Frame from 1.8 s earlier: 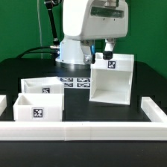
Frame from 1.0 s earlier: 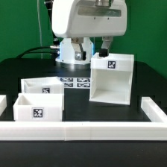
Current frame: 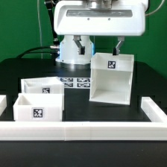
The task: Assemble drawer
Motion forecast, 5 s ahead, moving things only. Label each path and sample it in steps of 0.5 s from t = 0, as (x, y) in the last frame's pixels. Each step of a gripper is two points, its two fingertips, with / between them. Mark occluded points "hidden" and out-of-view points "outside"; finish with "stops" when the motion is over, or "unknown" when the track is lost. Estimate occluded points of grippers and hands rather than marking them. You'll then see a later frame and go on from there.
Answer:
white drawer housing: (112, 78) (112, 78) (112, 78) (112, 78) (112, 78) (110, 78) (107, 78) (108, 79) (110, 83) (117, 88) (118, 90)
gripper: (84, 54)/(112, 55) (92, 55)/(118, 55) (96, 52)/(121, 53) (111, 51)/(136, 52) (116, 60)/(140, 62) (120, 64)/(136, 65) (127, 65)/(128, 65) (127, 65)/(128, 65) (129, 68)/(131, 68) (139, 73)/(141, 73) (143, 77)/(145, 77)

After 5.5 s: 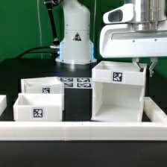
white drawer housing: (119, 92) (122, 92) (124, 92) (128, 93) (132, 95) (135, 97) stops
gripper: (144, 76)/(146, 76) (138, 79)/(140, 79) (140, 79)/(141, 79) (139, 81)/(140, 81) (147, 85)/(147, 85) (149, 87)/(150, 87) (145, 85)/(155, 89) (128, 62)/(153, 63) (125, 61)/(152, 61) (82, 67)/(111, 68) (77, 71)/(107, 72)

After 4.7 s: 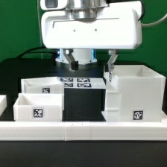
white drawer tray with knob: (39, 109) (39, 109) (39, 109) (39, 109) (39, 109) (39, 109) (39, 109) (38, 108) (36, 106) (34, 104) (32, 101)
gripper: (77, 70)/(107, 71) (68, 73)/(99, 74) (42, 78)/(72, 79) (36, 82)/(66, 81) (35, 93)/(64, 94) (38, 105)/(66, 105) (45, 110)/(72, 110) (53, 110)/(63, 110) (57, 109)/(59, 109) (54, 105)/(55, 105) (50, 102)/(52, 102)

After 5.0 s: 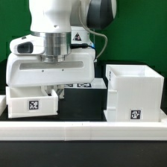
white drawer tray with knob: (32, 101) (38, 103) (42, 103) (55, 105) (62, 106) (74, 109) (77, 111) (82, 111) (86, 111) (88, 112) (92, 112)
gripper: (50, 102)/(52, 102) (52, 100)/(53, 100) (48, 100)/(49, 100) (52, 101)/(52, 100) (53, 102)/(53, 101) (67, 103)/(67, 103) (72, 106)/(72, 105) (79, 106)/(79, 105) (80, 106)/(80, 105) (79, 107)/(79, 107) (83, 107)/(83, 107)

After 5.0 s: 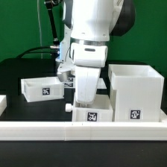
white drawer tray with knob: (92, 112) (91, 112) (92, 112) (94, 111) (96, 111) (97, 111) (97, 110) (100, 111) (101, 112) stops
gripper: (83, 107)/(83, 107) (82, 107)/(82, 107) (83, 106)/(83, 106) (84, 106)/(84, 106) (85, 106)/(85, 105) (86, 106)/(86, 105) (87, 106)/(87, 105) (91, 107)/(91, 106) (91, 109)/(90, 105) (94, 100)/(92, 91) (79, 89)/(79, 80)

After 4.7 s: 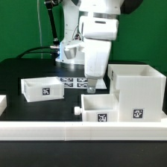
white drawer tray with knob: (101, 112) (101, 112) (101, 112) (101, 112) (103, 112) (104, 113) (104, 113) (104, 113) (111, 114) (119, 114) (127, 114)
gripper: (93, 94)/(92, 85) (73, 89)/(74, 80) (58, 103)/(59, 93) (60, 113)/(61, 101) (72, 113)/(72, 101) (73, 115)/(74, 102) (78, 113)/(80, 101) (79, 114)/(81, 102) (83, 116)/(83, 103) (90, 117)/(87, 104) (103, 119)/(99, 105)

